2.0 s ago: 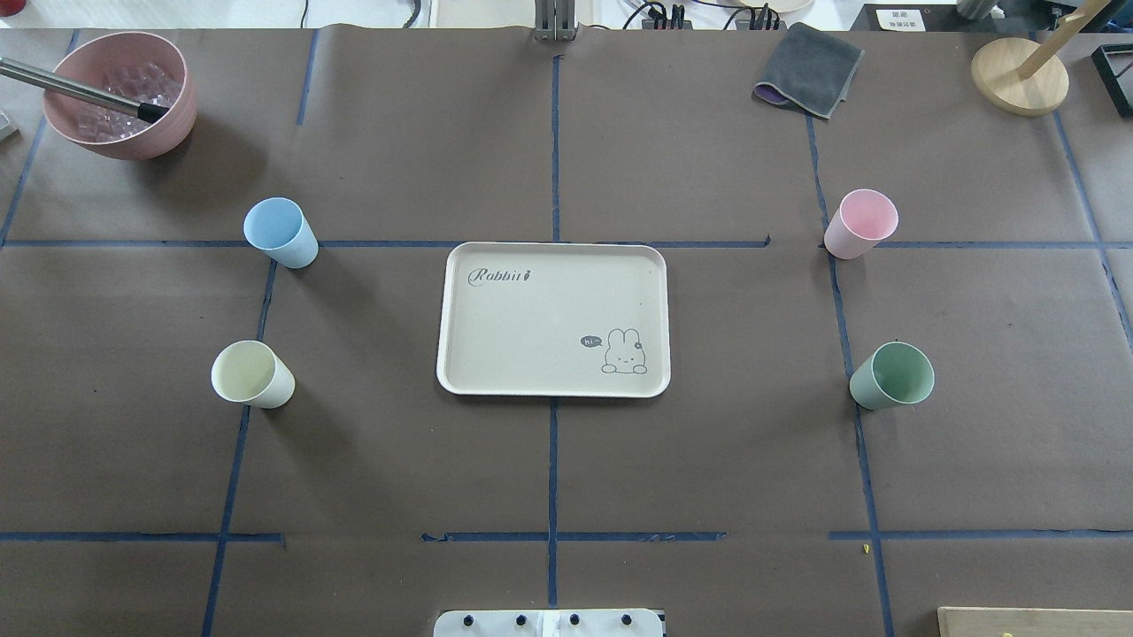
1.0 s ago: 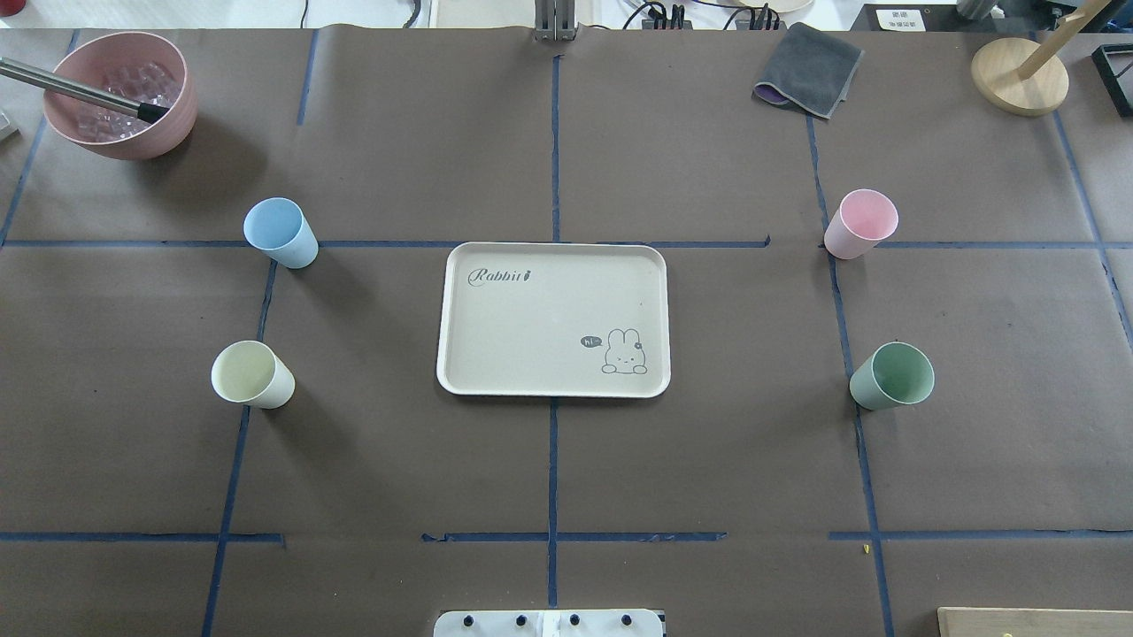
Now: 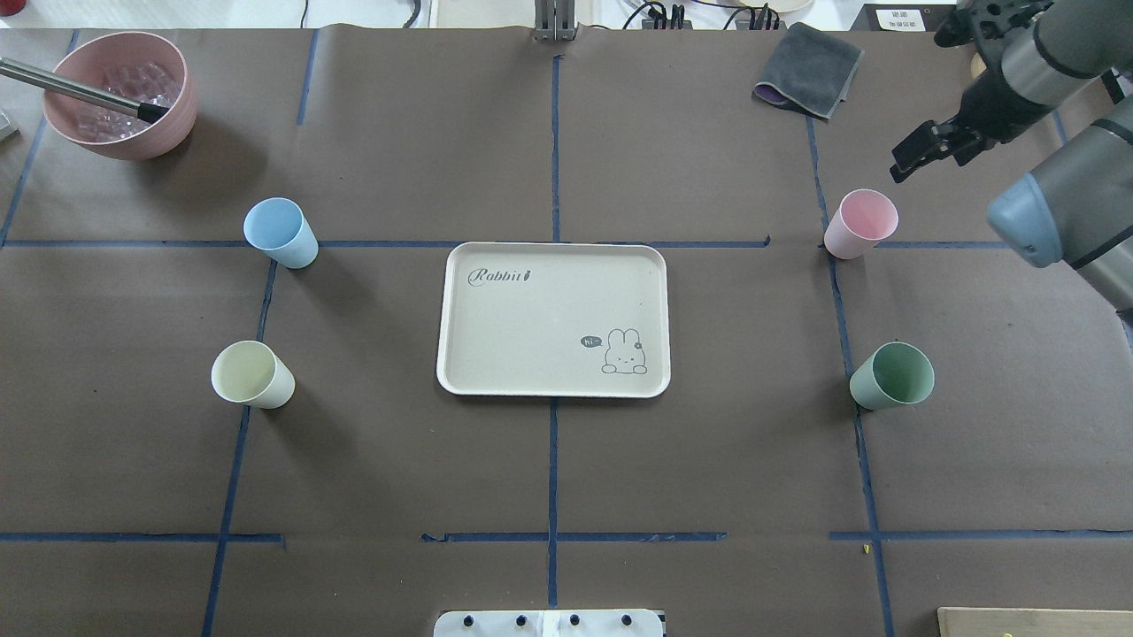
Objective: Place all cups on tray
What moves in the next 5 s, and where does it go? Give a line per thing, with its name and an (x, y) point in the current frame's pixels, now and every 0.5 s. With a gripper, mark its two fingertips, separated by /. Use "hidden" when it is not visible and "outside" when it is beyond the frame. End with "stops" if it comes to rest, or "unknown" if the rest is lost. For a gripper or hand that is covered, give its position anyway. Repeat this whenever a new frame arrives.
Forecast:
pink cup: (860, 223) (860, 223) (860, 223) (824, 222) (732, 221) (646, 222) (616, 256) (627, 262) stops
robot's left gripper: outside outside outside outside outside outside outside outside outside outside (67, 283)/(145, 285)
robot's right gripper: (897, 178)/(955, 162) (863, 203)/(918, 187) (865, 217)/(912, 204) (873, 211)/(881, 209) (813, 190)/(814, 190) (673, 222)/(675, 223) (641, 257)/(642, 257) (654, 262)/(659, 263) (666, 222)/(713, 230) (838, 190)/(903, 184) (1034, 231)/(1093, 211)

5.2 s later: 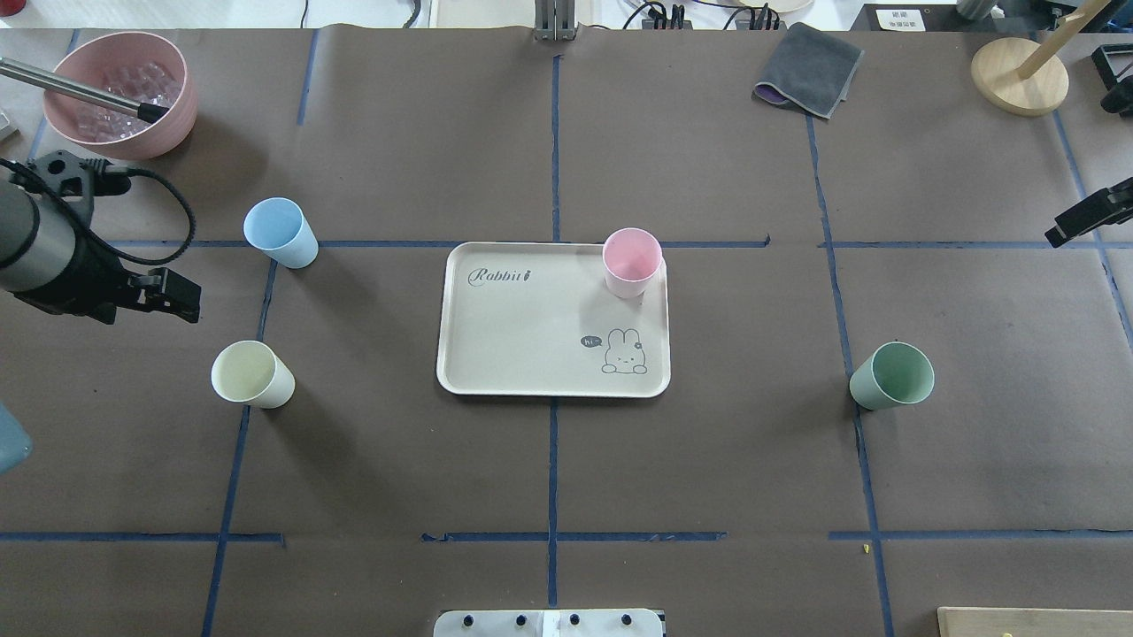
pale yellow cup: (251, 373) (251, 373) (251, 373) (260, 368) (303, 350) (410, 331) (465, 342) stops
robot's left gripper: (116, 316)/(194, 315) (169, 361)/(243, 354) (180, 368)/(246, 361) (211, 368)/(244, 364) (264, 350)/(267, 349) (384, 335)/(386, 334) (438, 350)/(441, 349) (424, 356)/(453, 344) (347, 329)/(421, 311) (270, 318)/(350, 309) (265, 318)/(344, 309)
robot's right gripper: (1053, 239)/(1111, 217) (1058, 241)/(1117, 219) (1058, 242)/(1117, 220) (1058, 241)/(1117, 220) (1057, 240)/(1116, 218) (1057, 240)/(1116, 218) (1056, 238)/(1116, 217) (1053, 234)/(1114, 214) (1029, 229)/(1094, 217) (962, 297)/(1031, 291) (923, 358)/(990, 352)

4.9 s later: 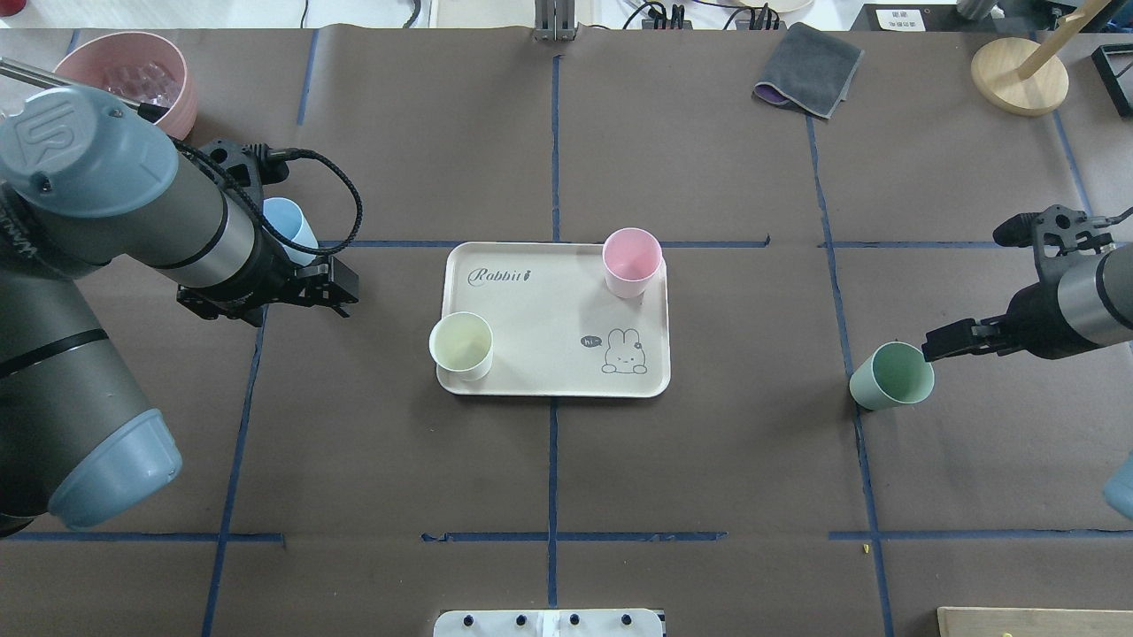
green cup: (892, 375) (892, 375) (855, 365) (812, 353) (742, 348) (649, 350) stops
robot's left gripper: (265, 318)/(344, 309) (264, 318)/(343, 310) (263, 318)/(343, 309) (263, 318)/(343, 309) (264, 319)/(344, 310) (264, 320)/(344, 311) (265, 321)/(344, 312) (264, 320)/(344, 311) (237, 288)/(317, 283) (180, 218)/(255, 214) (185, 208)/(252, 202)
robot's right gripper: (928, 351)/(995, 345) (914, 376)/(975, 369) (910, 374)/(930, 372) (876, 361)/(878, 361) (745, 347)/(747, 347) (660, 356)/(662, 356) (665, 354)/(667, 355) (657, 337)/(687, 343) (729, 263)/(800, 273) (913, 248)/(981, 239) (966, 257)/(1031, 241)

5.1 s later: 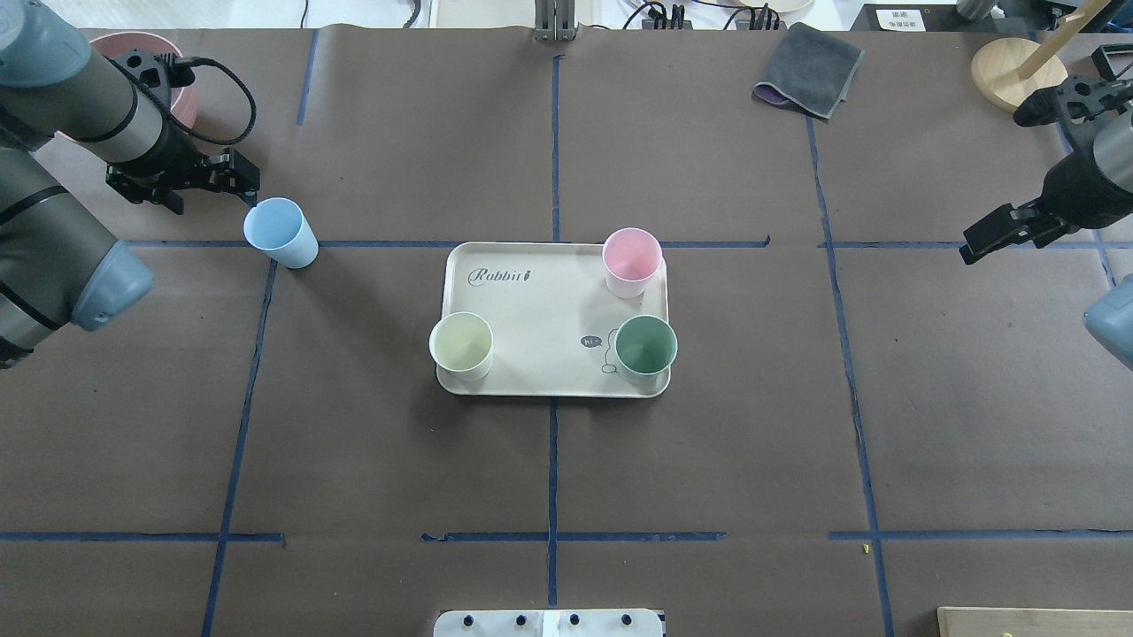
blue cup: (280, 232) (280, 232) (280, 232) (310, 218) (413, 240) (479, 258) (483, 272) stops
robot's left gripper: (186, 209)/(253, 203) (202, 228)/(268, 222) (238, 243)/(287, 237) (281, 219)/(284, 218) (382, 219)/(385, 218) (461, 275)/(463, 274) (441, 283)/(476, 269) (320, 250)/(389, 237) (89, 202)/(160, 211) outside outside
robot's right gripper: (966, 257)/(1032, 241) (967, 257)/(1033, 241) (967, 258)/(1033, 242) (967, 257)/(1034, 242) (968, 258)/(1034, 243) (968, 258)/(1034, 243) (968, 258)/(1034, 243) (1003, 260)/(1068, 243) outside outside outside

